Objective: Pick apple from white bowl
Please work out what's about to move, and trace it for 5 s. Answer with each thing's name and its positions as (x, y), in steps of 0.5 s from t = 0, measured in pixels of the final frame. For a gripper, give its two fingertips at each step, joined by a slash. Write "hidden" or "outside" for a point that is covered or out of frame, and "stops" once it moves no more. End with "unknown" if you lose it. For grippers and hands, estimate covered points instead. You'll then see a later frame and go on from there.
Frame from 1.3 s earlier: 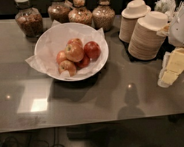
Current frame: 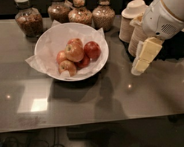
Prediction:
robot gripper: (136, 73)/(131, 24) (130, 73)/(122, 22) (122, 71)/(117, 21) (100, 64)/(99, 18) (86, 60)/(86, 18) (79, 59)/(78, 24) (76, 60)/(74, 28) (75, 63)/(72, 32) (73, 66)/(70, 36) (71, 64)/(69, 39) (70, 63)/(69, 45)

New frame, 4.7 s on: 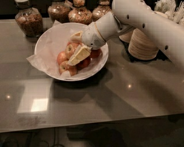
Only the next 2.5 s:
red-yellow apple: (74, 53) (75, 52) (75, 52) (77, 46) (80, 40) (81, 36)
robot gripper: (70, 63)/(69, 40) (70, 62)/(69, 45) (70, 61)/(69, 46) (72, 56)/(71, 39) (75, 50)/(73, 32) (76, 47)/(75, 27)

